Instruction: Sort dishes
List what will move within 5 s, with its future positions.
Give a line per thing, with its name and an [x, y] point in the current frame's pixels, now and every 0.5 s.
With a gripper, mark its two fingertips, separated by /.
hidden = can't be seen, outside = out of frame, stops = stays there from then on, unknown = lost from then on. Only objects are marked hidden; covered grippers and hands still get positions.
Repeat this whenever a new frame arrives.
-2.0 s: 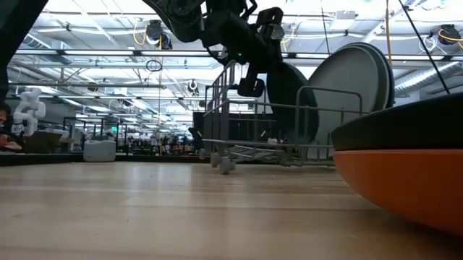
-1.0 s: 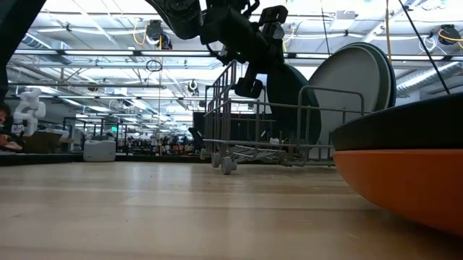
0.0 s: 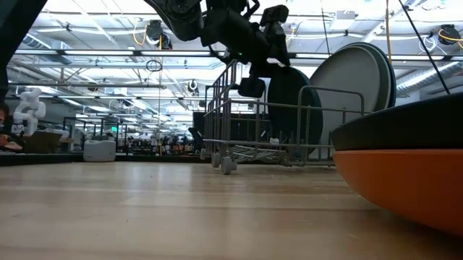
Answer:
small teal plate: [295, 111] [301, 114] [313, 116] stops
black plate: [449, 139] [449, 139] [449, 139] [449, 139] [449, 139] [449, 139] [449, 139] [449, 139] [449, 139] [450, 144] [451, 148]
robot's left gripper: [286, 73]/[288, 64] [290, 78]/[295, 61] [300, 73]/[306, 54] outside outside [231, 51]/[230, 50] [301, 40]/[269, 59] [366, 38]/[325, 88] [355, 82]/[309, 129] [406, 114]/[363, 160] [399, 142]/[382, 159]

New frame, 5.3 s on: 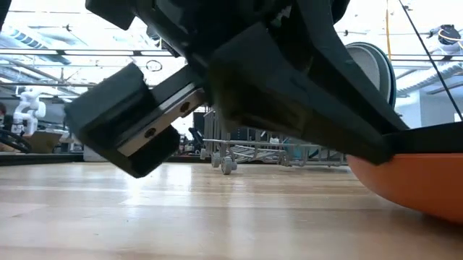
black plate: [452, 150] [446, 149] [439, 149] [434, 148] [434, 148] [434, 149] [424, 143] [415, 137] [407, 135] [401, 134] [399, 143]
orange plate: [452, 183] [446, 181] [439, 179] [434, 177] [434, 177] [434, 179] [424, 169] [415, 161] [407, 162] [401, 164] [399, 174]
robot's left gripper: [396, 144]/[385, 155] [404, 127]/[404, 127] outside [340, 85]/[332, 91] [357, 137]/[326, 168] [380, 155]/[350, 192] [363, 178]/[360, 182] [378, 152]/[376, 154] [358, 155]/[352, 160] [355, 157]/[348, 162] [355, 157]/[341, 166]

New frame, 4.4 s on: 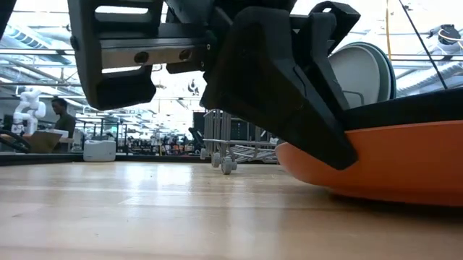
black plate: [402, 133] [400, 141] [397, 148] [397, 135] [403, 109] [411, 82] [400, 45] [352, 16] [311, 16] [293, 58] [293, 84]
orange plate: [402, 162] [400, 172] [397, 179] [396, 165] [399, 143] [401, 171] [402, 178] stops
robot's left gripper: [355, 157]/[348, 162] [353, 158]/[343, 165] [355, 157]/[346, 163] [351, 159]/[351, 159] [382, 89]/[382, 89] [420, 54]/[420, 54] [425, 6]/[425, 6] outside outside [292, 10]/[292, 10] [282, 37]/[282, 37]

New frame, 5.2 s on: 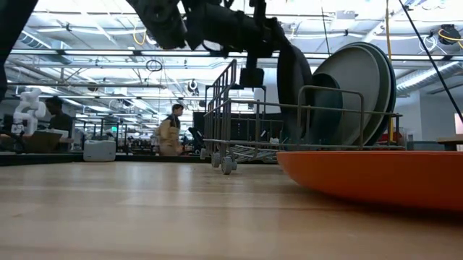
black plate: [295, 93] [291, 98] [287, 100] [286, 101] [291, 103] [295, 108] [301, 117] stops
orange plate: [402, 178] [402, 178] [402, 178] [402, 178] [402, 178] [402, 178] [402, 178] [402, 178] [402, 178] [402, 178] [398, 133]
robot's left gripper: [288, 44]/[288, 44] [282, 44]/[282, 44] [278, 57]/[278, 57] [280, 57]/[280, 57] [280, 68]/[280, 68] [284, 66]/[286, 55] [286, 67]/[287, 50] outside outside [288, 97]/[261, 113] [370, 179]/[342, 220]

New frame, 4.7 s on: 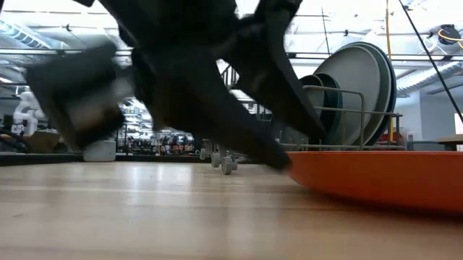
small teal plate: [313, 116] [313, 116] [313, 116] [313, 116] [313, 116] [313, 116] [313, 116] [315, 117] [319, 117] [323, 117] [328, 117]
black plate: [301, 117] [301, 117] [301, 117] [301, 117] [301, 117] [301, 117] [301, 117] [303, 117] [308, 118] [312, 118] [317, 118]
orange plate: [402, 178] [395, 103] [389, 27] [327, 0] [304, 10] [278, 37] [269, 65] [267, 83] [270, 92] [275, 88] [280, 93]
wire dish rack: [298, 129] [298, 129] [298, 129] [298, 129] [298, 129] [298, 129] [298, 129] [300, 129] [303, 129] [307, 129] [311, 129]
robot's left gripper: [316, 130]/[286, 161] [372, 187]/[359, 207] outside outside outside outside [263, 24]/[263, 24] [262, 37]/[262, 37] [263, 48]/[263, 48] [267, 41]/[267, 41] [268, 48]/[268, 48]

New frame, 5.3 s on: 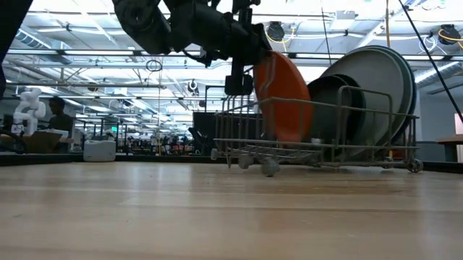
small teal plate: [331, 117] [334, 117] [336, 117] [336, 117] [336, 117] [336, 117] [340, 117] stops
black plate: [320, 118] [323, 118] [325, 118] [325, 118] [325, 118] [325, 118] [330, 118] [333, 118] stops
orange plate: [283, 98] [286, 93] [288, 75] [287, 38] [291, 45] [296, 63] [311, 52] [326, 48] [327, 57] [306, 66] [313, 66]
wire dish rack: [314, 129] [317, 129] [318, 129] [318, 129] [318, 129] [318, 129] [322, 129] stops
robot's left gripper: [272, 54]/[272, 54] [275, 44]/[275, 44] [272, 38]/[272, 38] [264, 5]/[264, 5] outside [269, 18]/[269, 18] [302, 2]/[302, 2] outside [316, 7]/[316, 7] [306, 18]/[306, 18] [307, 21]/[307, 21]

